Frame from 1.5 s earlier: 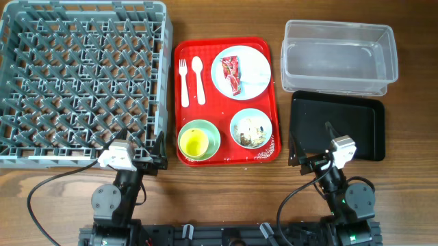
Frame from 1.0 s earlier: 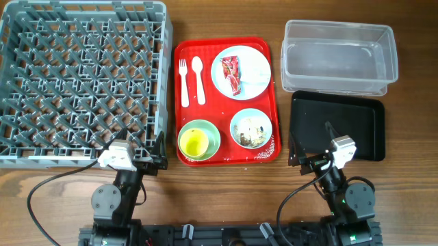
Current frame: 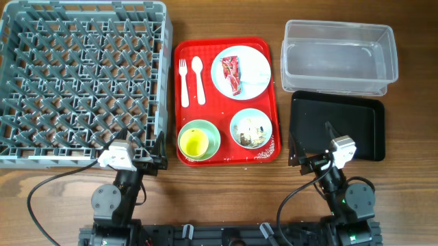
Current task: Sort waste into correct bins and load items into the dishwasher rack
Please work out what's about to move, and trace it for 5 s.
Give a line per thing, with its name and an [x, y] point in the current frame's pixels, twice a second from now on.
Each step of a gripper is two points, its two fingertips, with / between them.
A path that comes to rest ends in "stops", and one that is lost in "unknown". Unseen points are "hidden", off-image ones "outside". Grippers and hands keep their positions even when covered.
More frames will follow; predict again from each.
robot's left gripper: [126, 130]/[161, 132] [126, 130]/[161, 132] [126, 130]/[161, 132] [126, 130]/[161, 132] [126, 130]/[161, 132] [126, 130]/[161, 132] [124, 123]/[160, 130] [126, 109]/[162, 107] [132, 110]/[166, 107] [136, 112]/[169, 107] [136, 113]/[169, 108]
robot's right gripper: [292, 132]/[326, 123] [292, 132]/[326, 123] [292, 132]/[326, 123] [292, 132]/[326, 123] [292, 132]/[326, 123] [291, 132]/[325, 122] [292, 132]/[324, 117] [273, 71]/[299, 65] [243, 67]/[265, 61] [253, 78]/[254, 78] [311, 30]/[317, 31]

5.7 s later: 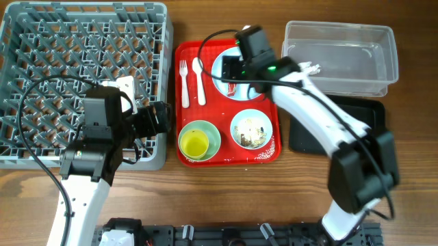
red snack wrapper: [231, 74] hidden [319, 19] hidden [325, 62] [325, 62] hidden hidden hidden [325, 62] hidden
yellow cup: [194, 143] [194, 143] [194, 143] [194, 143] [194, 143] [198, 140] [201, 133] [203, 127] [190, 127] [180, 126] [157, 122]
robot's left gripper: [136, 113]/[169, 108] [136, 113]/[169, 108] [136, 113]/[169, 108] [136, 113]/[169, 108] [142, 119]/[174, 113] [162, 132]/[188, 133] [156, 120]/[179, 124] [159, 116]/[156, 113] [180, 129]/[176, 131] [179, 129]/[177, 131] [157, 118]/[159, 111]
robot's right gripper: [223, 68]/[249, 68] [237, 83]/[237, 83] [316, 44]/[319, 45] [272, 75]/[304, 76] [206, 136]/[222, 132] [210, 138]/[210, 138] [226, 99]/[226, 98] [215, 112]/[215, 112] [192, 115]/[192, 115] [192, 120]/[194, 99] [229, 97]/[238, 91]

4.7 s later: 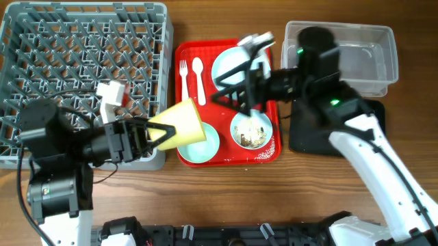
yellow cup: [178, 126] [143, 120] [131, 122] [144, 125] stops
light blue bowl: [251, 128] [251, 128] [251, 128] [251, 128] [251, 128] [258, 126] [283, 122] [312, 115] [326, 107] [328, 106] [306, 108]
rice and food scraps: [251, 133] [251, 133] [251, 133] [251, 133] [251, 133] [258, 131] [286, 128] [321, 127] [331, 132] stops
robot's left gripper: [175, 127]/[173, 129] [132, 132]/[140, 119] [122, 130]/[138, 119] [110, 124]/[142, 104] [90, 147]/[129, 133] [89, 151]/[129, 137] stops
robot's right gripper: [215, 96]/[220, 80] [230, 107]/[243, 106] [217, 129]/[240, 123] [226, 127]/[251, 121] [228, 130]/[241, 127] [237, 130]/[238, 130] [258, 116]/[259, 116] [307, 103]/[307, 103] [327, 101]/[327, 101] [328, 101]/[328, 101] [324, 97]/[324, 97]

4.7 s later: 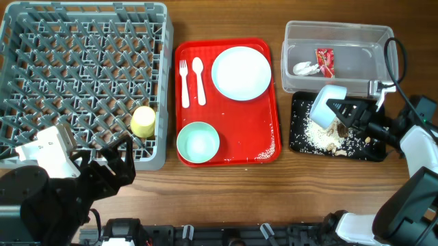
light blue bowl: [328, 106] [292, 109] [256, 111] [242, 124] stops
robot's left gripper: [89, 151]/[129, 138] [89, 151]/[129, 138] [89, 151]/[129, 138] [89, 151]/[129, 138] [89, 151]/[129, 138] [89, 151]/[129, 138] [181, 81]/[203, 76] [182, 87]/[193, 86] [185, 78]/[186, 78] [144, 72]/[154, 73] [189, 75]/[205, 72]
robot's right gripper: [327, 102]/[327, 102] [278, 113]/[278, 113] [239, 114]/[240, 114] [235, 127]/[268, 113] [302, 131]/[339, 124] [300, 129]/[335, 122] stops

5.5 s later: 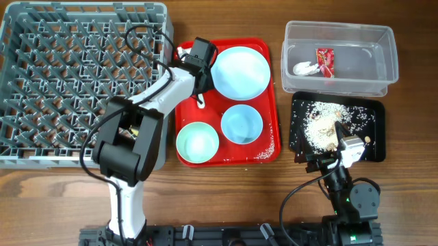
light blue bowl: [242, 124] [242, 124] [242, 124] [242, 124] [225, 114] [180, 93] [135, 73] [128, 73] [120, 73] stops
white plastic spoon: [198, 83] [185, 75] hidden [151, 83] [151, 83] hidden hidden hidden hidden hidden hidden
robot's left gripper: [197, 85]/[198, 84] [154, 60]/[154, 60] [181, 67]/[203, 69] [219, 112]/[230, 114] [224, 121]/[224, 121] [146, 66]/[146, 66] [112, 68]/[112, 68] [119, 71]/[120, 71] [103, 79]/[103, 79] [108, 87]/[108, 87] [110, 93]/[112, 92]

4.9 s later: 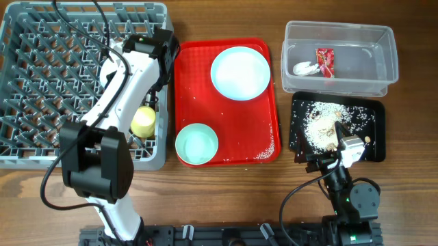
light blue bowl: [117, 71] [131, 84] hidden hidden [144, 90] [144, 90] hidden [144, 90] hidden [144, 90] [144, 90]
light green bowl: [196, 144] [196, 144] [196, 144] [202, 144] [208, 143] [194, 133] [109, 81] [94, 80] [111, 86] hidden [121, 93]
robot's left gripper: [108, 90]/[108, 90] [118, 97]/[135, 92] [139, 84]/[156, 80] [174, 138]/[187, 136] [189, 141]/[198, 140] [192, 146]/[192, 146] [92, 82]/[92, 82] [84, 83]/[84, 83] [106, 85]/[109, 86] [109, 80]/[143, 69] [201, 79]/[218, 75]

